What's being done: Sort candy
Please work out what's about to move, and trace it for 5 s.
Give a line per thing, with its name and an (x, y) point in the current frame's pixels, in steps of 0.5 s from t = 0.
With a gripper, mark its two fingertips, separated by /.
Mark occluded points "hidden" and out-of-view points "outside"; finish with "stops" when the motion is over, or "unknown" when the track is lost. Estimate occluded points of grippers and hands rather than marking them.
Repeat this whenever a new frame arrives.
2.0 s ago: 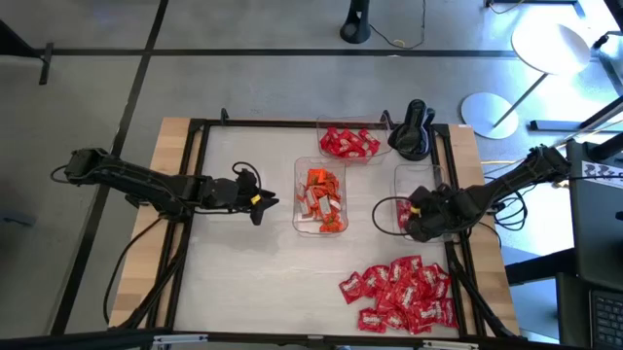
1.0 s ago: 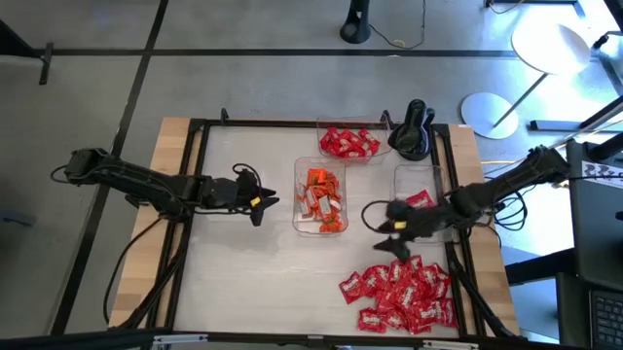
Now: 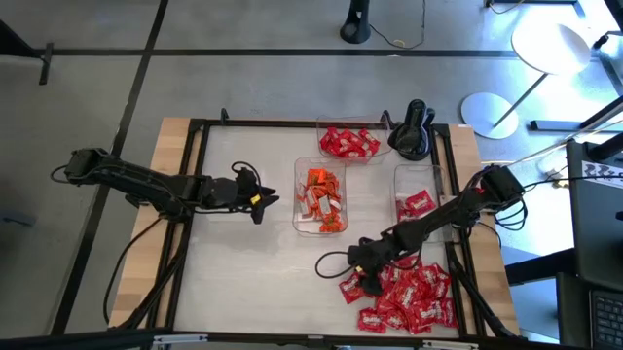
red candy packet: (351, 287) (355, 287) (372, 261) (408, 192) (419, 188) (422, 198) hidden (422, 201) stops
robot's right gripper: (355, 287)/(355, 273) (356, 281)/(356, 280) (371, 252)/(371, 252) (413, 187)/(413, 187) (423, 182)/(423, 182) (419, 194)/(429, 187) (377, 222)/(379, 207) (372, 262)/(371, 247) (376, 268)/(375, 256) (378, 268)/(378, 265) (378, 267)/(378, 267)

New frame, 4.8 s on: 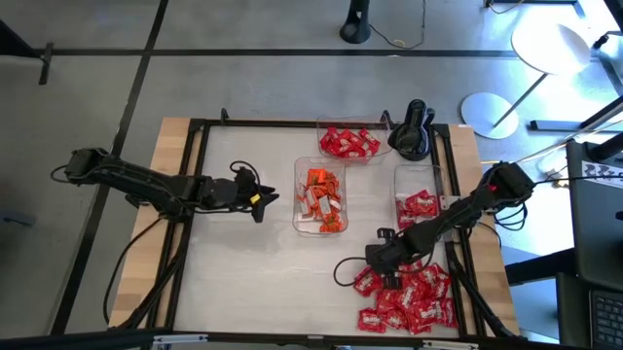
red candy packet: (376, 276) (376, 276) (376, 276) (376, 276) (373, 274) (379, 252) (399, 218) (411, 204) stops
robot's right gripper: (379, 267)/(379, 267) (375, 262)/(375, 262) (383, 269)/(383, 261) (380, 275)/(380, 266) (378, 272)/(378, 272) (381, 248)/(381, 248) (407, 210)/(407, 210) (427, 195)/(427, 195) (422, 205)/(425, 203) (410, 211)/(420, 199) (367, 239)/(368, 225)

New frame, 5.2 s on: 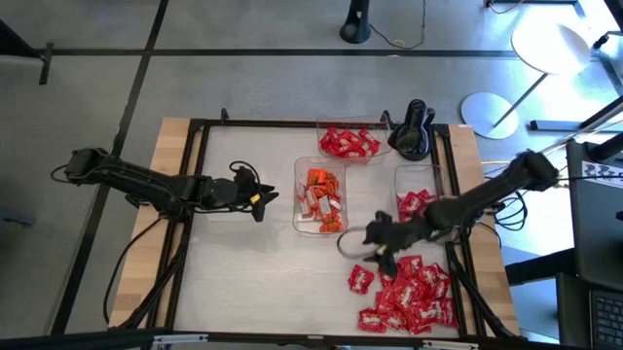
red candy packet: (360, 279) (360, 279) (362, 276) (368, 267) (379, 251) (392, 231) (405, 210) (411, 203) stops
robot's right gripper: (364, 260)/(363, 244) (357, 278)/(356, 263) (358, 278)/(357, 265) (362, 269)/(362, 268) (385, 230)/(385, 230) (418, 198)/(418, 198) (417, 205)/(421, 199) (390, 214)/(398, 203) (372, 267)/(371, 251) (385, 272)/(383, 257) (385, 268)/(385, 262)

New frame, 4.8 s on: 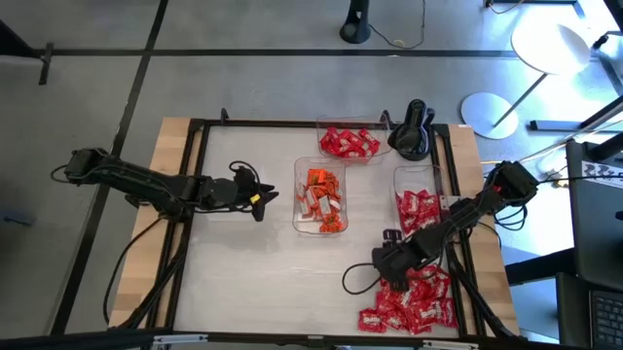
red candy packet: (389, 274) hidden (393, 221) (419, 206) (418, 211) hidden hidden (424, 211) stops
robot's right gripper: (385, 272)/(384, 259) (383, 264)/(383, 263) (392, 215)/(392, 215) (430, 195)/(430, 195) (429, 204)/(436, 198) (391, 231)/(396, 217) (383, 277)/(381, 261) (403, 296)/(398, 280) (397, 279)/(396, 274) (396, 271)/(396, 271) (398, 277)/(397, 270)

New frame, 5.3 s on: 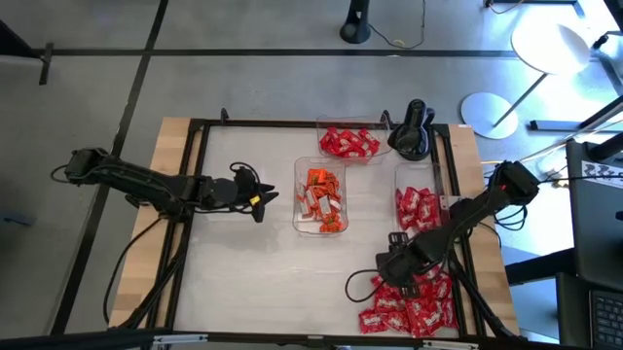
red candy packet: (395, 289) (395, 289) hidden hidden hidden hidden (404, 220) hidden hidden hidden (411, 226)
robot's right gripper: (396, 280)/(393, 263) (397, 283)/(391, 265) (397, 293)/(391, 276) (402, 286)/(397, 270) (399, 278)/(397, 273) (398, 267)/(397, 262) (410, 209)/(411, 204) (420, 211)/(425, 204) (385, 237)/(390, 218) (376, 277)/(375, 253) (383, 288)/(378, 264)

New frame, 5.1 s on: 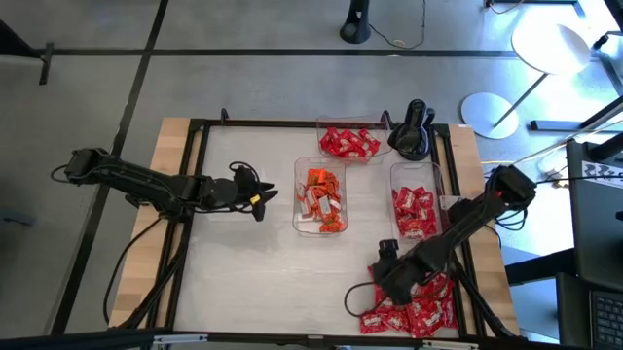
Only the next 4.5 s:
red candy packet: (381, 273) (381, 273) hidden hidden (405, 209) (407, 208) stops
robot's right gripper: (383, 287)/(378, 264) (382, 286)/(379, 264) (382, 279)/(381, 267) (381, 245)/(382, 236) (405, 206)/(409, 199) (409, 208)/(417, 198) (386, 231)/(392, 215) (382, 272)/(380, 253) (398, 280)/(391, 262) (401, 277)/(395, 262)

